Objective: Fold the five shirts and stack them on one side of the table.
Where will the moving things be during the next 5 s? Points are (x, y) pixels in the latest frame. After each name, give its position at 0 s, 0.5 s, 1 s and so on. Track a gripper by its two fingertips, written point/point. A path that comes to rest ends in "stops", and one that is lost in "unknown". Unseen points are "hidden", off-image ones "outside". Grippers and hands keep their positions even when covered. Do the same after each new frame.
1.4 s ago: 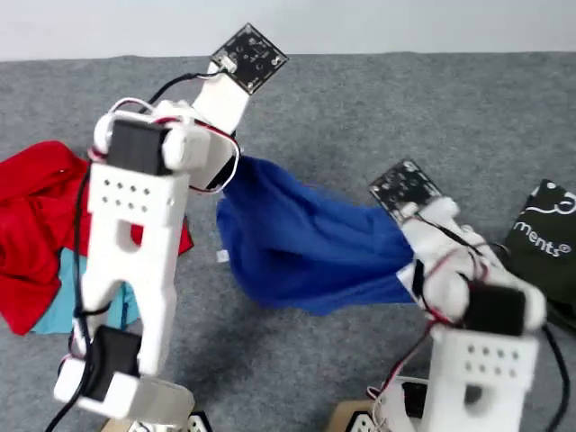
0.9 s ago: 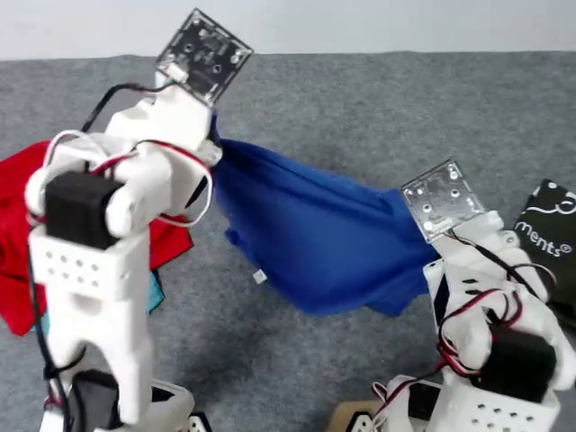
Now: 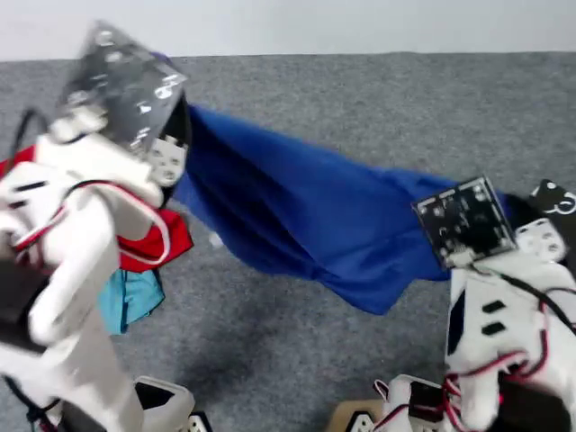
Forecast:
blue t-shirt: (317, 207) (317, 176) (317, 146) (315, 120) (253, 148) (192, 176) (160, 198) (167, 209) (162, 218) (160, 219) (157, 220)
left gripper: (155, 61)/(165, 65) (150, 58)/(159, 61) (146, 55)/(154, 58) (142, 52)/(149, 55) (126, 56)/(134, 58) (110, 59)/(119, 62) (105, 69)/(113, 71) (99, 117)/(105, 118) (65, 169)/(71, 169) (54, 176)/(60, 176) (48, 180)/(53, 180)
right gripper: (493, 198)/(502, 193) (481, 135)/(490, 131) (469, 73)/(478, 68) (453, 16)/(462, 12) (490, 39)/(502, 34) (528, 63)/(543, 57) (513, 97)/(537, 86) (385, 166)/(428, 144) (280, 220)/(304, 198) (248, 226)/(267, 201) (226, 239)/(241, 212)

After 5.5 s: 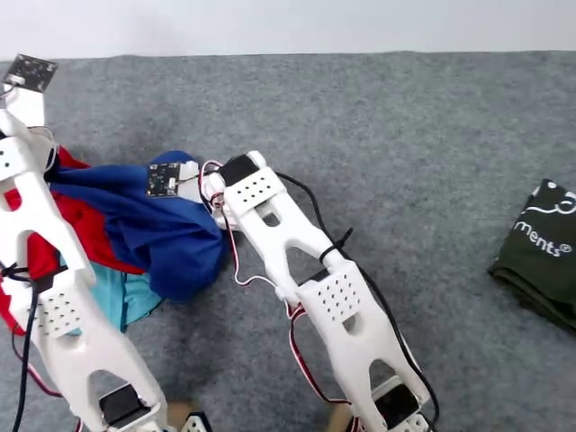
blue t-shirt: (155, 219) (166, 207) (215, 176) (265, 145) (286, 133) (205, 176) (161, 191) (160, 202) stops
left gripper: (48, 180)/(53, 180) (49, 171)/(54, 171) (81, 117)/(88, 118) (114, 63)/(122, 66) (136, 24)/(145, 27) (117, 45)/(125, 49) (80, 102)/(88, 103) (54, 183)/(61, 183) (66, 210)/(72, 210) stops
right gripper: (221, 225)/(226, 217) (241, 186)/(245, 179) (328, 133)/(334, 126) (415, 79)/(422, 72) (502, 45)/(513, 38) (544, 76)/(570, 65) (475, 104)/(513, 84) (339, 167)/(372, 135) (253, 209)/(270, 181) (233, 215)/(245, 193) (213, 221)/(219, 206)

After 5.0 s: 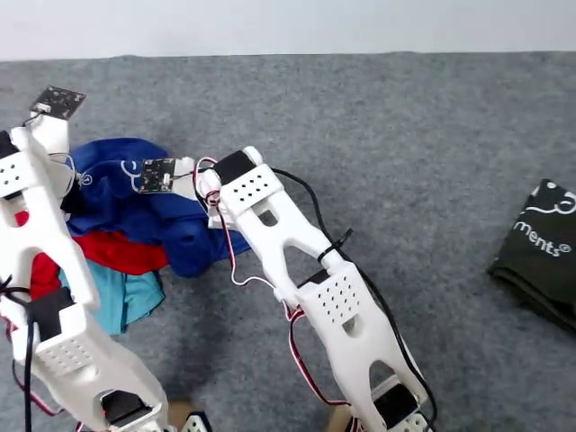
blue t-shirt: (161, 201) (168, 198) (198, 189) (261, 186) (301, 199) (304, 204) (304, 204) (306, 204) (308, 203) (299, 189) (286, 160)
left gripper: (66, 210)/(72, 210) (73, 193)/(79, 193) (106, 176)/(112, 178) (164, 182)/(178, 186) (174, 203)/(201, 210) (154, 198)/(187, 207) (180, 200)/(213, 211) (201, 203)/(231, 216) (213, 199)/(228, 206) (205, 151)/(212, 154) (171, 72)/(178, 75)
right gripper: (213, 221)/(219, 206) (230, 184)/(234, 174) (289, 133)/(293, 126) (390, 91)/(395, 85) (431, 101)/(437, 95) (435, 116)/(441, 111) (434, 115)/(440, 110) (434, 115)/(439, 110) (434, 115)/(439, 110) (442, 106)/(448, 100) (463, 87)/(470, 80)

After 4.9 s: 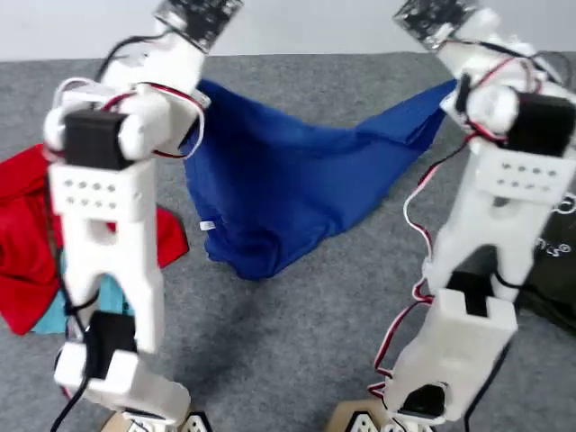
blue t-shirt: (288, 173) (285, 117) (311, 100) (318, 123) (303, 178) (303, 228) (289, 258) (267, 280) stops
left gripper: (189, 93)/(196, 95) (112, 9)/(120, 11) (92, 3)/(102, 3) (58, 6)/(66, 9) (0, 36)/(3, 38) (40, 109)/(44, 111) (119, 143)/(127, 145) (122, 170)/(130, 173) (114, 199)/(121, 201) (120, 213)/(126, 215) (121, 214)/(127, 216)
right gripper: (453, 93)/(459, 86) (500, 57)/(508, 51) (535, 15)/(543, 9) (574, 20)/(574, 16) outside outside (535, 110)/(560, 95) (425, 141)/(459, 121) (317, 163)/(344, 144) (238, 189)/(256, 164) (234, 200)/(246, 171)

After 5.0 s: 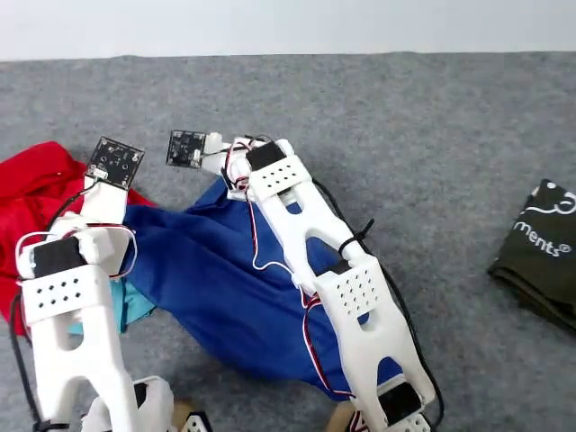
blue t-shirt: (265, 282) (265, 282) (265, 283) (267, 273) (270, 256) (274, 239) (293, 227) (301, 218) (301, 245) (304, 243) (279, 278)
left gripper: (121, 214)/(127, 216) (121, 215)/(127, 216) (121, 215)/(127, 217) (120, 192)/(126, 193) (118, 153)/(126, 154) (117, 113)/(125, 115) (107, 108)/(116, 110) (32, 101)/(44, 102) (9, 115)/(22, 117) (118, 141)/(127, 143) (168, 158)/(175, 161)
right gripper: (234, 200)/(246, 171) (233, 198)/(240, 178) (232, 196)/(235, 184) (261, 182)/(264, 174) (312, 161)/(315, 153) (362, 139)/(366, 131) (453, 147)/(459, 141) (571, 169)/(574, 171) (574, 189)/(574, 191) (507, 151)/(566, 135) (409, 185)/(445, 158)

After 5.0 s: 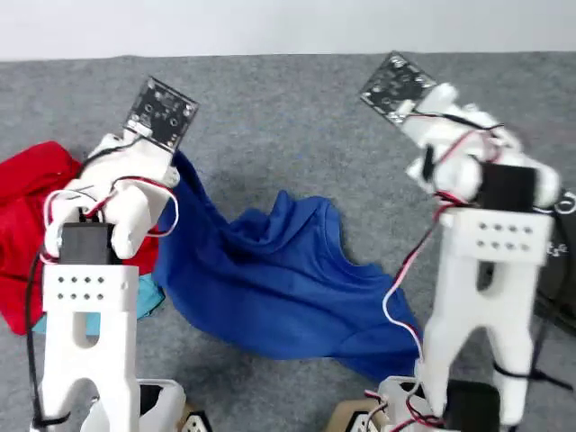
blue t-shirt: (279, 278) (279, 281) (279, 283) (279, 284) (281, 271) (290, 209) (317, 167) (319, 240) (314, 263) (313, 272) (312, 253)
left gripper: (168, 158)/(175, 161) (166, 179)/(172, 182) (164, 200)/(170, 203) (164, 199)/(170, 201) (164, 182)/(170, 185) (165, 118)/(172, 121) (152, 71)/(162, 74) (147, 108)/(156, 112) (177, 150)/(184, 155) (218, 182)/(225, 185) (223, 151)/(230, 155)
right gripper: (409, 185)/(445, 158) (342, 199)/(373, 179) (275, 214)/(301, 200) (285, 217)/(293, 213) (304, 185)/(310, 182) (355, 116)/(361, 111) (445, 115)/(454, 110) (483, 202)/(492, 197) (447, 240)/(456, 236) (409, 234)/(416, 229) (408, 183)/(415, 179)

